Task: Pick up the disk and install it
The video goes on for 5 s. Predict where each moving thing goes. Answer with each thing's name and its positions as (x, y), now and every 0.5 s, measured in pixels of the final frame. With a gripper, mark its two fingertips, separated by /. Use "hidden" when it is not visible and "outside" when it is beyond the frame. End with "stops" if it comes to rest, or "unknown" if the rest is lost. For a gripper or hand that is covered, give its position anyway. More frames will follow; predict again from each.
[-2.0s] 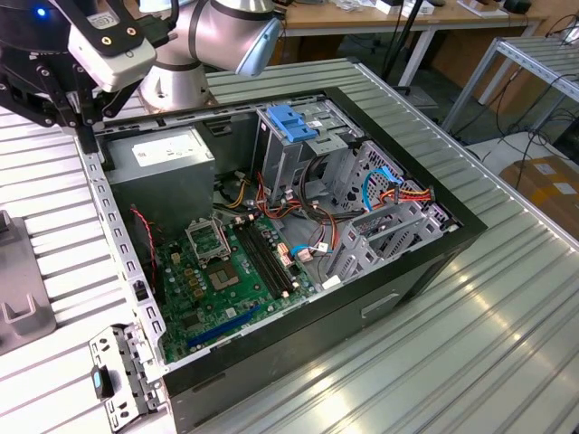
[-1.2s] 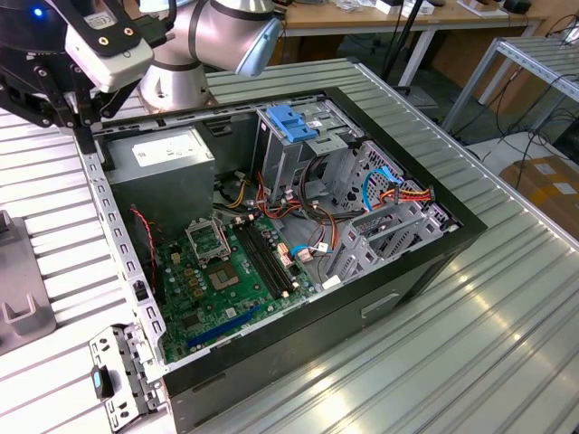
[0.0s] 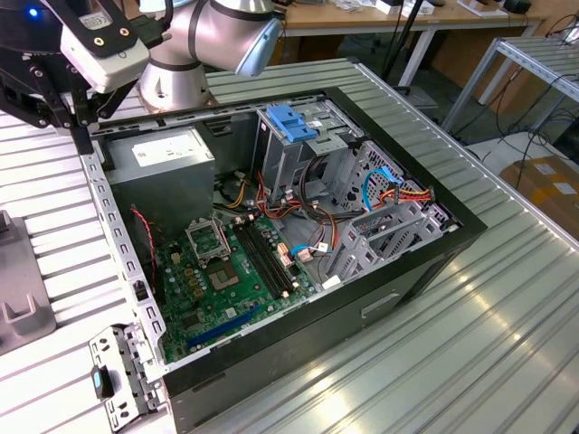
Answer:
gripper: (87, 153)/(87, 153) (86, 153)/(86, 153) (85, 154)/(85, 154) (84, 154)/(83, 154) (82, 154)/(82, 154) (81, 155)/(81, 155) (79, 155)/(79, 155) (78, 155)/(78, 155) stops

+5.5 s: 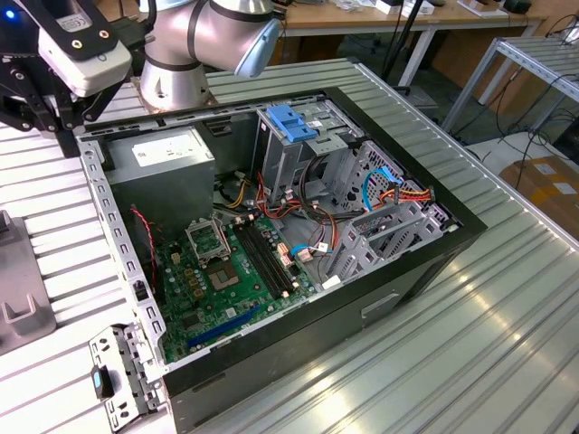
gripper: (74, 156)/(74, 156) (73, 157)/(72, 157) (71, 157)/(71, 157) (70, 157)/(70, 157) (69, 158)/(69, 158) (67, 158)/(67, 158) (66, 159)/(66, 159) (64, 159)/(64, 159) stops

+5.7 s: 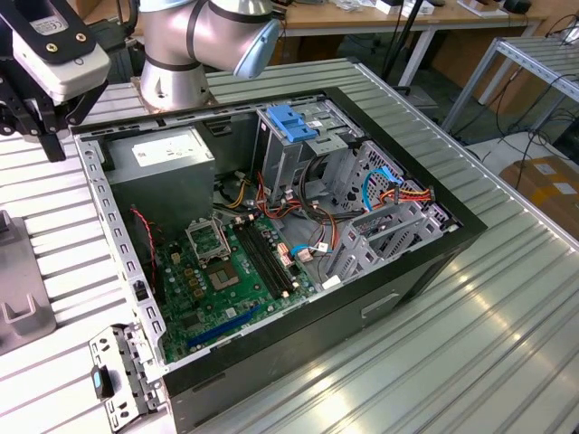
gripper: (59, 160)/(59, 160) (58, 161)/(57, 161) (56, 161)/(56, 161) (55, 162)/(54, 162) (53, 162)/(53, 162) (51, 162)/(51, 162) (49, 163)/(49, 163) (48, 163)/(48, 163) stops

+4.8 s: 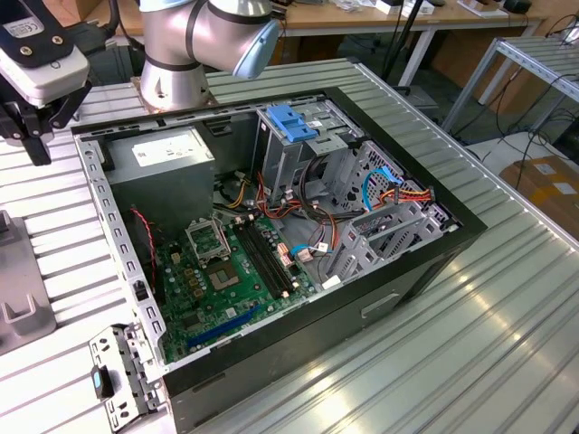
gripper: (44, 164)/(44, 164) (42, 165)/(42, 165) (39, 166)/(38, 166) (33, 167)/(32, 167) (29, 168)/(29, 168) (27, 168)/(26, 168) (24, 169)/(24, 169) (21, 170)/(21, 170) (19, 170)/(19, 170) stops

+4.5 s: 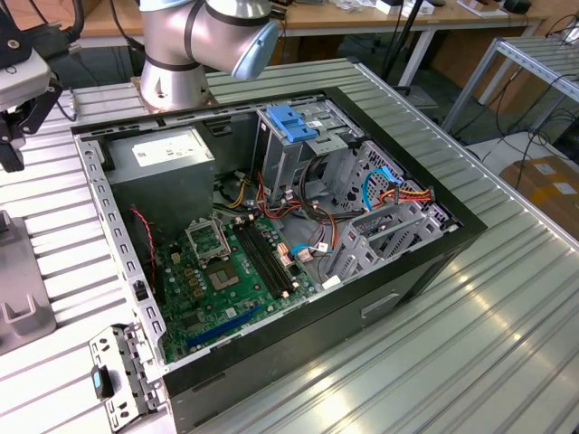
gripper: (17, 171)/(17, 171) (15, 171)/(15, 171) (13, 172)/(13, 172) (11, 172)/(11, 172) (8, 173)/(8, 173) (6, 173)/(6, 173) (3, 174)/(3, 174) (1, 175)/(0, 175) outside outside outside

